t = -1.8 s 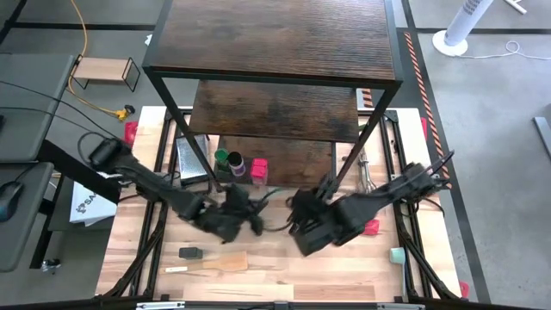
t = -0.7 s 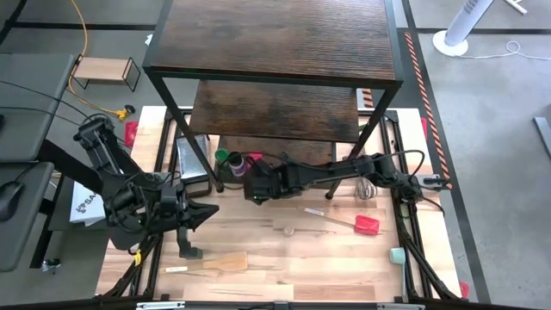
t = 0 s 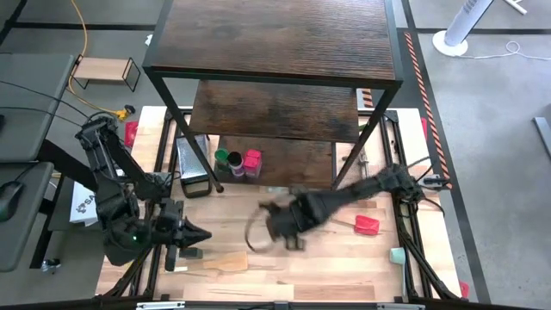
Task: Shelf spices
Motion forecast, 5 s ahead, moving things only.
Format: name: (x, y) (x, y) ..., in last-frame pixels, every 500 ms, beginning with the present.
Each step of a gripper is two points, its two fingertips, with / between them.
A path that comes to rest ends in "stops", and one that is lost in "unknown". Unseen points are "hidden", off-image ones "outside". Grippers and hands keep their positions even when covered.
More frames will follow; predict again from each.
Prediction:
black spice bottle: (190, 253) (190, 253) (190, 253) hidden hidden hidden hidden (273, 207) hidden hidden hidden
robot's left gripper: (212, 235)/(212, 235) (186, 254)/(186, 258) (186, 253)/(185, 270) (190, 250)/(192, 268) (185, 241)/(184, 260) (188, 246)/(187, 264) (192, 249)/(192, 256) (255, 227)/(257, 234) (274, 162)/(278, 166) (268, 157)/(274, 164) (272, 157)/(278, 164)
robot's right gripper: (286, 215)/(286, 215) (321, 248)/(321, 248) (327, 251)/(328, 247) (322, 245)/(326, 233) (322, 243)/(326, 232) (321, 242)/(325, 230) (321, 242)/(325, 231) (328, 245)/(333, 234) stops

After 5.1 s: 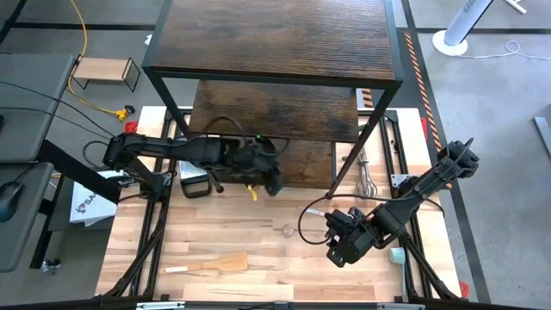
small clear shaker: (288, 231) (288, 231) (288, 231) (288, 231) hidden hidden hidden hidden hidden (287, 168) (287, 168)
robot's left gripper: (279, 163)/(284, 170) (252, 214)/(252, 216) (232, 236)/(237, 246) (216, 267)/(223, 275) (216, 265)/(222, 273) (216, 265)/(222, 273) (218, 263)/(225, 271) (219, 264)/(226, 272) (219, 263)/(225, 271) (212, 269)/(217, 277) (259, 227)/(259, 237)
robot's right gripper: (326, 244)/(332, 234) (312, 246)/(316, 234) (298, 247)/(300, 234) (291, 239)/(293, 223) (284, 237)/(287, 222) (287, 228)/(290, 220) (280, 178)/(287, 171) (281, 169)/(288, 164) (279, 170)/(293, 158) (294, 205)/(303, 186) (342, 244)/(352, 234)

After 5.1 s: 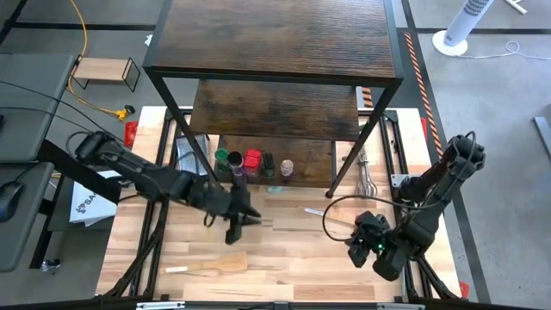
pink-red lidded spice container: (252, 163) (252, 162) (252, 161) (252, 160) (252, 157) (252, 154) stops
black spice bottle: (268, 165) (268, 164) (268, 164) (268, 163) (268, 158) (268, 154) stops
small clear shaker: (287, 168) (286, 167) (286, 167) (286, 166) (286, 161) (285, 155) (285, 151) stops
dark wooden shelf unit: (275, 90) (274, 90) (274, 89) (274, 88) (273, 84) (271, 79) stops
robot's left gripper: (260, 219)/(260, 225) (231, 206)/(231, 206) (225, 204)/(225, 204) (227, 197)/(227, 197) (226, 201)/(226, 201) (225, 204)/(225, 204) (224, 205)/(224, 205) (224, 204)/(224, 205) (217, 196)/(217, 196) (214, 191)/(214, 191) (216, 185)/(215, 185)
robot's right gripper: (344, 243)/(351, 236) (340, 216)/(340, 216) (346, 197)/(346, 197) (351, 190)/(351, 190) (336, 204)/(336, 204) (332, 191)/(332, 191) (333, 164)/(333, 164) (337, 168)/(337, 168) (347, 156)/(347, 156) (348, 160)/(348, 160) (346, 164)/(346, 164)

